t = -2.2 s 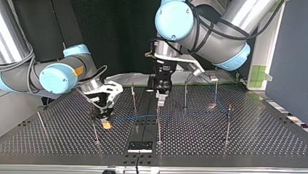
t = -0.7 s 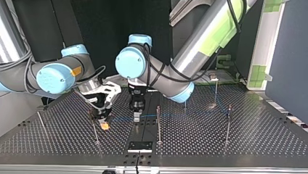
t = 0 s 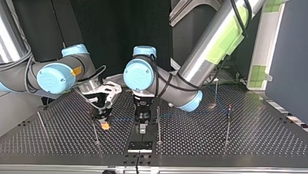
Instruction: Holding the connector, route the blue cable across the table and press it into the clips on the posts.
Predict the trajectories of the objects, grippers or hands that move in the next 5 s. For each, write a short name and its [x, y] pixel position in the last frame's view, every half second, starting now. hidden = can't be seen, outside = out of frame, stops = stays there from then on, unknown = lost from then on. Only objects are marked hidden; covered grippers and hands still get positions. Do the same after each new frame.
blue cable with connector: [188, 112] [188, 113] [187, 113] [185, 114] [183, 115] [180, 108] [177, 102] [175, 98] stops
robot's left gripper: [142, 128] [144, 126] [143, 124] [144, 117] [144, 110] [141, 100] [142, 90] [145, 82] [147, 77] [144, 84] [143, 87]
robot's right gripper: [109, 121] [108, 122] [109, 121] [111, 118] [108, 110] [111, 97] [112, 92] [114, 86] [118, 80] [116, 82] [115, 83]

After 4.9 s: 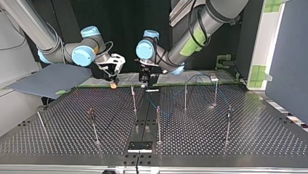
blue cable with connector: [173, 97] [174, 99] [174, 102] [174, 104] stops
robot's left gripper: [143, 87] [145, 95] [148, 96] [148, 99] [147, 94] [139, 84] [135, 81] [120, 78] [118, 86] [118, 92] [119, 93]
robot's right gripper: [115, 83] [113, 87] [106, 93] [104, 93] [105, 93] [106, 92] [105, 90] [102, 91] stops

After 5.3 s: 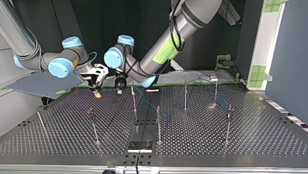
blue cable with connector: [172, 106] [172, 106] [170, 107] [167, 108] [164, 108] [162, 108] [160, 108] stops
robot's left gripper: [119, 93] [120, 91] [119, 92] [115, 99] [109, 109] [111, 113] [109, 115] [107, 118] [105, 112] [101, 101] [100, 91]
robot's right gripper: [100, 92] [101, 92] [96, 98] [87, 105] [81, 107] [74, 113] [69, 114] [66, 114] [62, 114] stops

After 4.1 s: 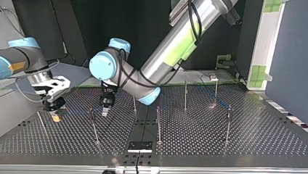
robot's left gripper: [105, 111] [100, 97] [102, 92] [100, 90] [95, 75] [102, 71] [106, 65] [119, 57] [127, 51] [138, 54] [153, 58]
robot's right gripper: [62, 115] [59, 115] [61, 115] [63, 115] [66, 114] [67, 114] stops

